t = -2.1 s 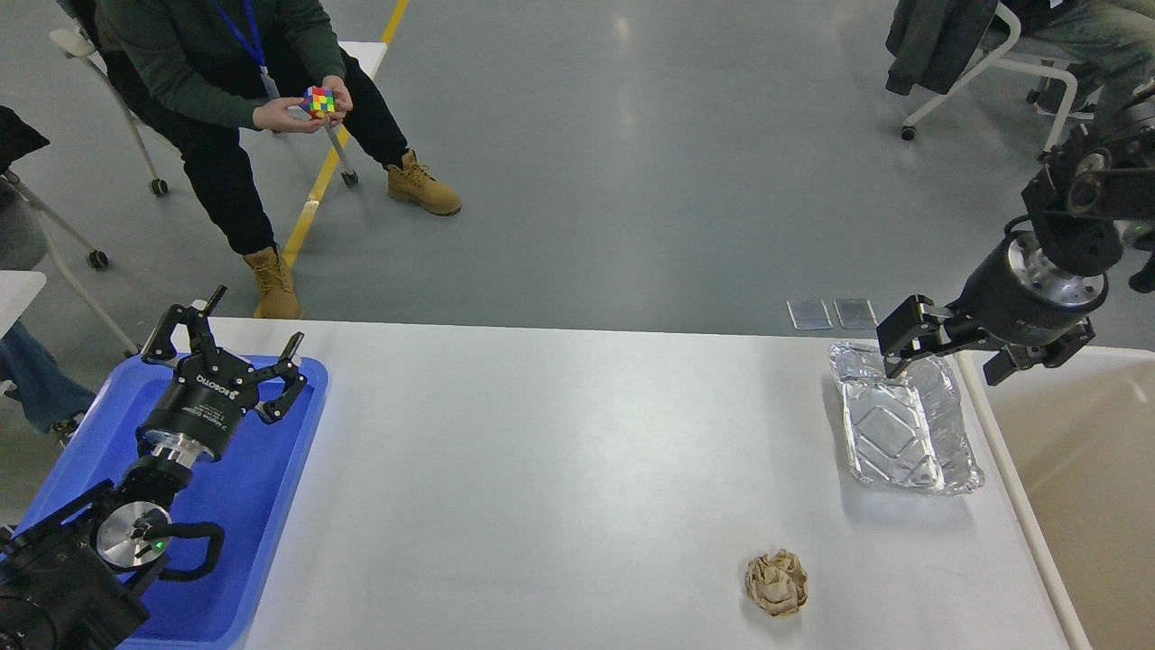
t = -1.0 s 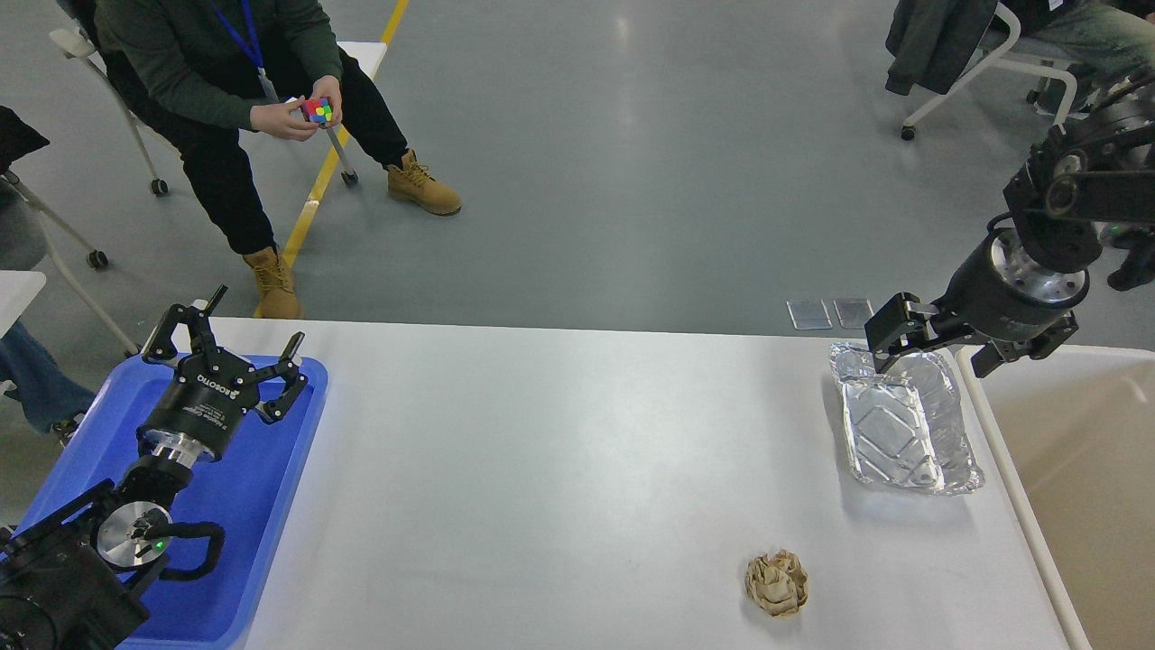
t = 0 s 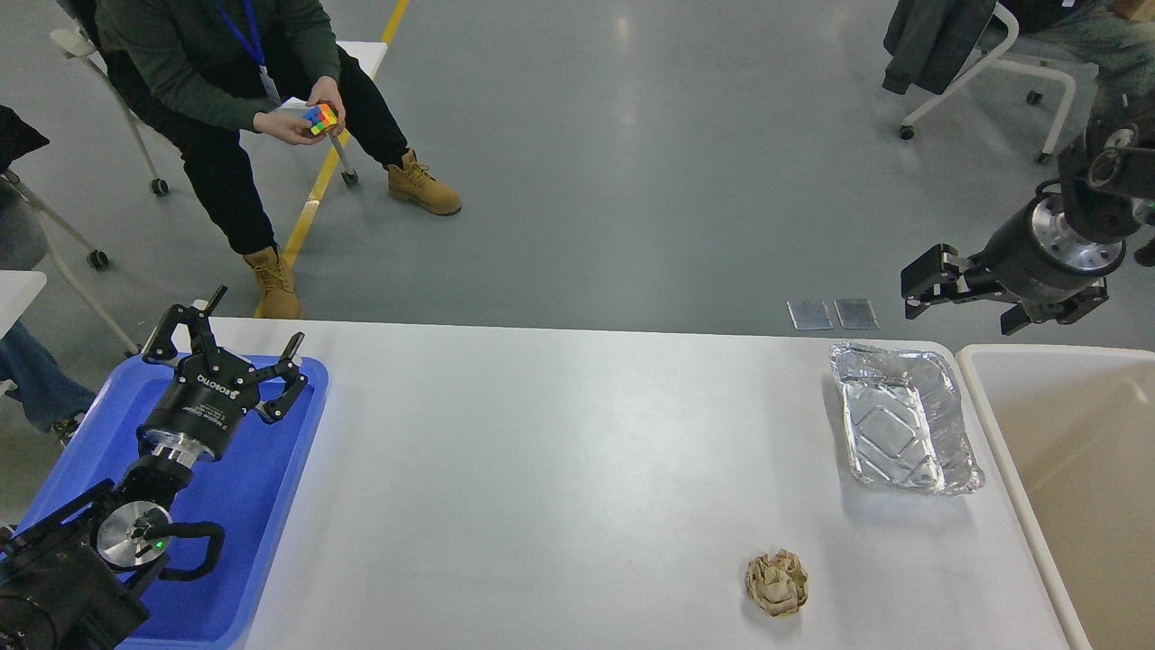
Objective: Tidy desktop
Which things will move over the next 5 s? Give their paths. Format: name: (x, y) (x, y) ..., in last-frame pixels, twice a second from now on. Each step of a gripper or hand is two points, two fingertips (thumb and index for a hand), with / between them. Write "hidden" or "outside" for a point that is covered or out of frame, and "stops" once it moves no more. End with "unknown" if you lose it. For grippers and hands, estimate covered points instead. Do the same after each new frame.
aluminum foil tray: (904, 419) (904, 419) (904, 419) (904, 419) (904, 419) (905, 417) (912, 406) (903, 387) (927, 334) (954, 279) (962, 251)
white wheeled chair with dark jacket: (984, 58) (990, 60) (999, 62) (1011, 65) (1012, 65) (1013, 65) (1014, 67) (1024, 69) (1028, 70) (1021, 67) (1019, 58)
hand on the left: (305, 121)/(319, 135) (305, 116)/(319, 131) (305, 110)/(319, 128) (303, 101)/(318, 117) (300, 100)/(316, 123) (299, 100)/(318, 124) (298, 101)/(319, 123) (310, 94)/(319, 118) (305, 96)/(313, 123) (303, 103)/(316, 124) (301, 112)/(315, 132)
robot's right gripper: (900, 295)/(984, 311) (939, 325)/(1021, 344) (956, 375)/(1034, 394) (934, 411)/(1008, 430) (935, 427)/(993, 440) (944, 436)/(985, 443) (940, 446)/(940, 446) (931, 423)/(931, 423) (957, 368)/(957, 368) (998, 308)/(998, 308) (1011, 281)/(1011, 281)

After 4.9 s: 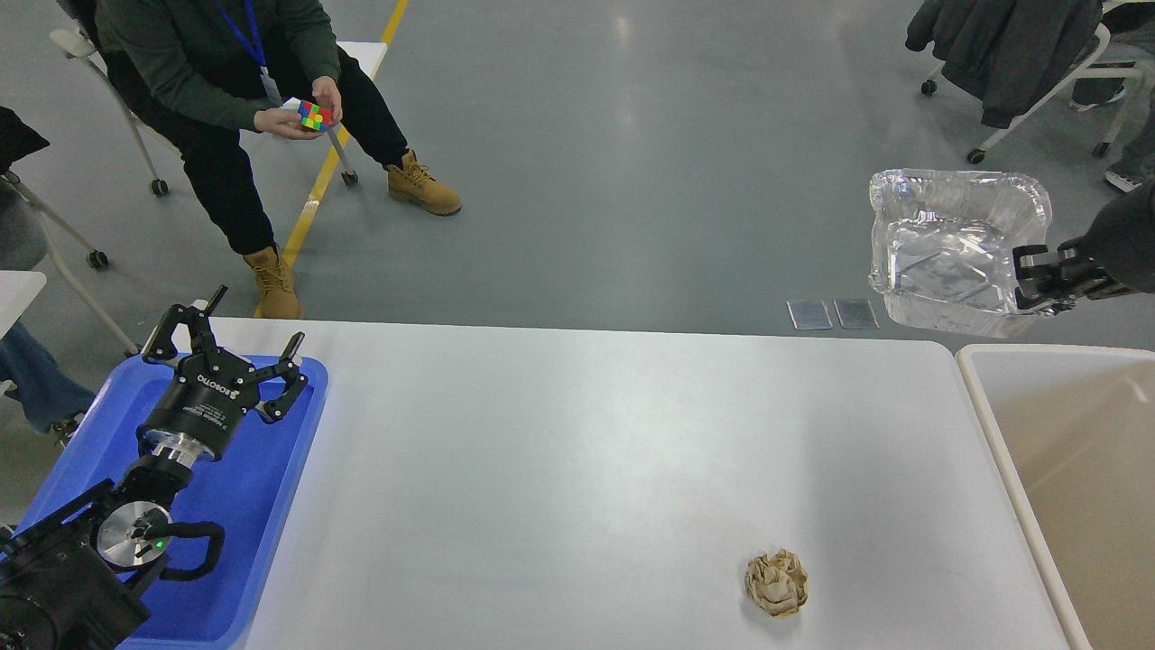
aluminum foil tray: (958, 251) (1051, 302) (1152, 363) (1136, 419) (1114, 473) (1083, 542) hidden hidden hidden hidden hidden
robot's right gripper: (1007, 281)/(1007, 281) (1125, 318)/(1125, 318) outside outside outside (1152, 495)/outside outside outside (991, 173)/(1067, 204) (878, 202)/(957, 215) (833, 289)/(915, 293)

